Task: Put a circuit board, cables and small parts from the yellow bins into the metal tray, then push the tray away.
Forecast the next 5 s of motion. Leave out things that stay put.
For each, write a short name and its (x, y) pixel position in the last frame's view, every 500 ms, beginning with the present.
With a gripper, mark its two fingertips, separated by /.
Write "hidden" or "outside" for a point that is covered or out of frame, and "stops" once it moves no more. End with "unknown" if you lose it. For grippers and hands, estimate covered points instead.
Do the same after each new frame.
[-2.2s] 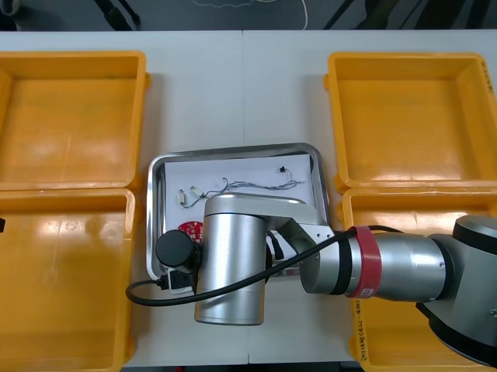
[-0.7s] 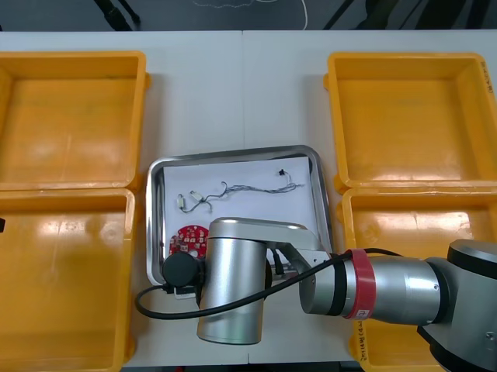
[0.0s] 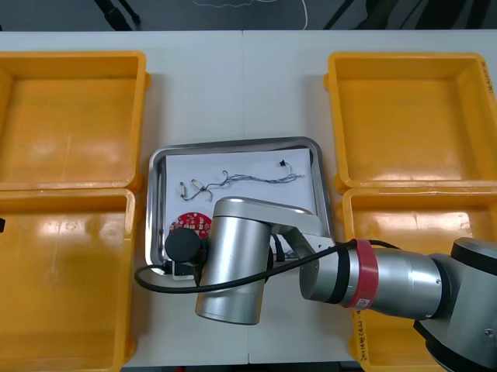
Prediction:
metal tray: (237, 204) (244, 184) (243, 167) (243, 151) (243, 134) (244, 117) (244, 101) (244, 87) (241, 77) stops
round red circuit board: (192, 234) (198, 211) (197, 194) (195, 178) (196, 160) (197, 141) (198, 123) (200, 106) (199, 99) stops
grey cable with connectors: (241, 180) (247, 163) (246, 148) (246, 133) (246, 117) (247, 100) (248, 84) (249, 70) (245, 62) (241, 60) (241, 60)
multicolored wire bundle: (264, 237) (269, 217) (267, 200) (266, 183) (266, 165) (266, 147) (266, 131) (266, 115) (264, 106) stops
robot's right gripper: (237, 272)/(236, 262) (239, 249)/(238, 242) (238, 226)/(237, 218) (237, 208)/(237, 202) (238, 190)/(238, 184) (238, 171)/(238, 165) (235, 148)/(235, 142) (235, 135)/(235, 130) (234, 126)/(234, 121) (232, 123)/(232, 118) (232, 123)/(232, 117)

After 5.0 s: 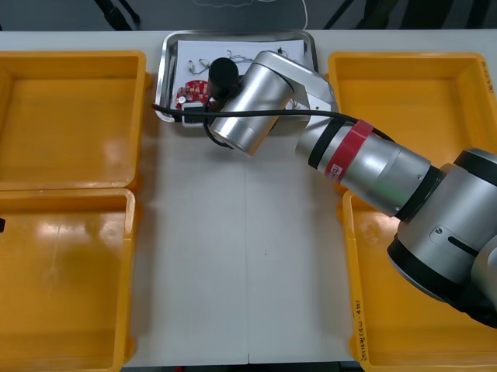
robot's right gripper: (232, 123)/(232, 117) (232, 133)/(230, 110) (229, 140)/(227, 117) (233, 141)/(230, 116) (243, 152)/(245, 127) (274, 161)/(284, 135) (332, 175)/(345, 151) (372, 198)/(391, 180) (408, 217)/(433, 205) (434, 235)/(461, 227) (452, 225)/(481, 221)

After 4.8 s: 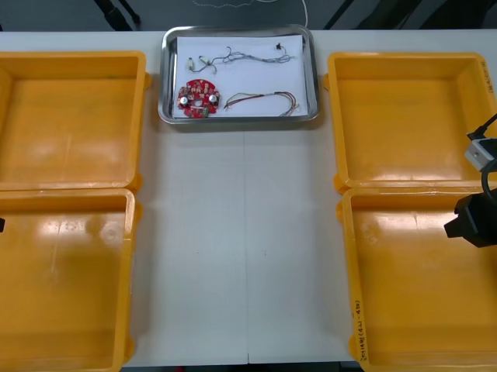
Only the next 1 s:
robot's right gripper: (443, 233)/(471, 229) (454, 225)/(483, 222) (456, 223)/(486, 221)

